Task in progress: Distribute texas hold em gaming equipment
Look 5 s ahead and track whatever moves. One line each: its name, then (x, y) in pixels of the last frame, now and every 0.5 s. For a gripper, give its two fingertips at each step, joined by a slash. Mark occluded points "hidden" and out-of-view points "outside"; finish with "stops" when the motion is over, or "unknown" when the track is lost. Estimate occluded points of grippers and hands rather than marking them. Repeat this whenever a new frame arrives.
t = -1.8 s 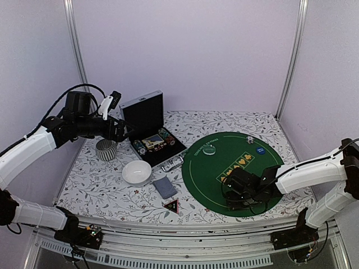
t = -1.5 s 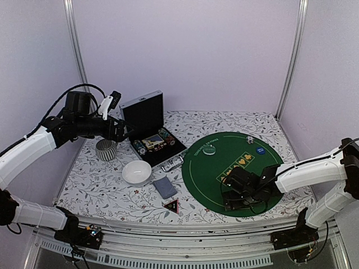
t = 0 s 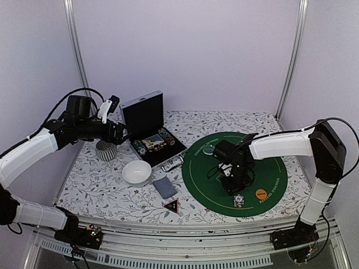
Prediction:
robot's left gripper: (118, 127)/(133, 133) (118, 127)/(133, 132) (118, 127)/(133, 132) (118, 129)/(133, 134) (133, 122)/(147, 127) (166, 129)/(175, 135) (166, 135)/(174, 141) (169, 135)/(175, 140) (168, 138)/(174, 143) stops
robot's right gripper: (231, 194)/(232, 194) (233, 196)/(234, 195) (232, 196)/(234, 195) (213, 147)/(230, 141) (230, 120)/(250, 114) (229, 126)/(247, 118) (229, 128)/(247, 120) (229, 128)/(247, 120) (228, 129)/(246, 121) stops

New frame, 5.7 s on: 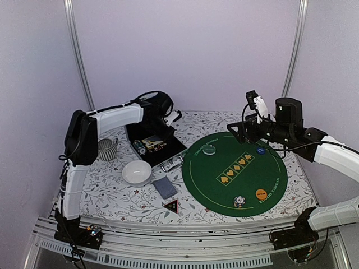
robot's left gripper: (166, 136)/(170, 139) (160, 113)/(165, 114) (161, 121)/(165, 121) (161, 118)/(166, 118) (161, 119)/(166, 119) (161, 120)/(167, 120) (158, 120)/(167, 120) (153, 118)/(167, 118) (144, 114)/(158, 114) (135, 118)/(150, 120) (134, 120)/(148, 122)
robot's right gripper: (228, 127)/(245, 118) (206, 126)/(220, 112) (159, 129)/(172, 108) (157, 124)/(164, 112) (158, 124)/(164, 113) (159, 127)/(165, 116) (159, 129)/(164, 119) (166, 134)/(171, 124) (190, 144)/(196, 137) (213, 158)/(220, 152) (204, 188)/(211, 182)

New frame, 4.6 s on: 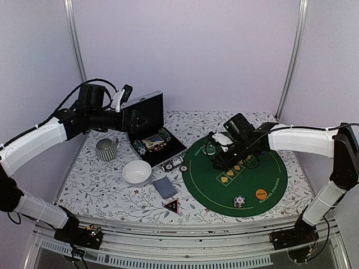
robot's left gripper: (135, 120)/(149, 121) (133, 120)/(148, 122) (132, 121)/(147, 123) (132, 122)/(147, 123) (132, 121)/(147, 123) (131, 120)/(146, 123) (131, 120)/(145, 123) (130, 120)/(145, 122) (130, 120)/(145, 122) (129, 120)/(143, 123) (123, 117)/(138, 123)
robot's right gripper: (213, 168)/(220, 163) (205, 192)/(212, 186) (205, 200)/(212, 194) (210, 202)/(217, 196) (209, 201)/(218, 193) (204, 200)/(218, 188) (210, 203)/(223, 192) (212, 204)/(222, 195) (216, 203)/(222, 197) (217, 186)/(224, 181) (254, 140)/(262, 140)

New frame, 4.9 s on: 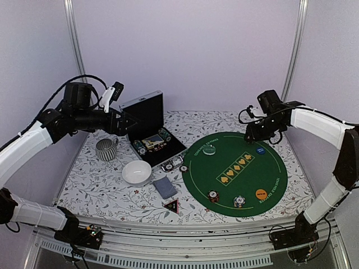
robot's left gripper: (124, 117)/(140, 123) (121, 119)/(137, 127) (120, 120)/(136, 128) (120, 120)/(136, 128) (119, 125)/(136, 130) (126, 137)/(142, 142) (144, 151)/(158, 162) (122, 145)/(140, 151) (118, 146)/(135, 152) stops
robot's right gripper: (245, 139)/(253, 138) (268, 153)/(275, 153) (264, 156)/(276, 155) (259, 134)/(278, 131) (255, 105)/(272, 98) (250, 112)/(264, 103) (230, 127)/(240, 122) (168, 172)/(186, 160) (156, 189)/(174, 176) (156, 195)/(173, 182) (161, 195)/(176, 184)

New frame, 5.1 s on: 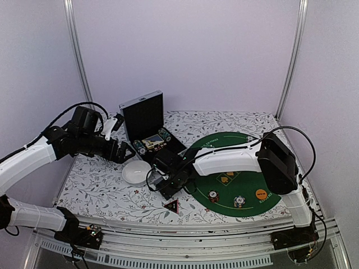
blue-backed card deck: (164, 187) (165, 186) (166, 182) (165, 173) (158, 166) (151, 164) (150, 163) (150, 163) (150, 161) (151, 162) (153, 166)
robot's left gripper: (118, 147)/(135, 154) (118, 147)/(135, 154) (123, 150)/(137, 154) (134, 149)/(137, 172) (145, 158)/(144, 186) (150, 157)/(148, 183) (151, 158)/(151, 177) (151, 159)/(151, 175) (151, 160)/(151, 173) (149, 149)/(148, 177) (139, 149)/(139, 183)
robot's right gripper: (162, 195)/(176, 184) (164, 191)/(173, 183) (174, 195)/(181, 185) (168, 183)/(173, 170) (161, 181)/(163, 168) (156, 178)/(157, 164) (155, 176)/(156, 163) (155, 176)/(157, 163) (156, 175)/(157, 162) (156, 171)/(157, 159) (161, 178)/(162, 166)

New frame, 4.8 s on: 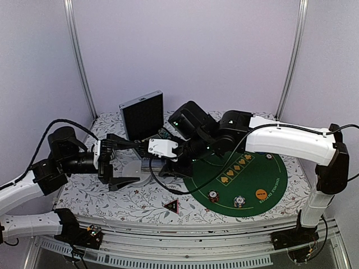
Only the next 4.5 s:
blue-backed card deck: (153, 165) (154, 169) (154, 169) (155, 169) (154, 161) (152, 149) (150, 149) (152, 149) (152, 154) (152, 160)
robot's left gripper: (138, 146)/(140, 179) (151, 158)/(148, 186) (155, 168)/(153, 182) (155, 174)/(155, 176) (155, 170)/(155, 173) (150, 155)/(150, 158) (149, 156)/(148, 159) (151, 156)/(150, 159) (145, 137)/(148, 167) (155, 152)/(153, 179)
robot's right gripper: (160, 176)/(161, 164) (160, 179)/(161, 168) (161, 180)/(161, 169) (162, 178)/(162, 167) (163, 184)/(164, 154) (173, 182)/(167, 142) (162, 168)/(159, 148) (159, 161)/(159, 157) (161, 166)/(160, 162) (161, 174)/(161, 170)

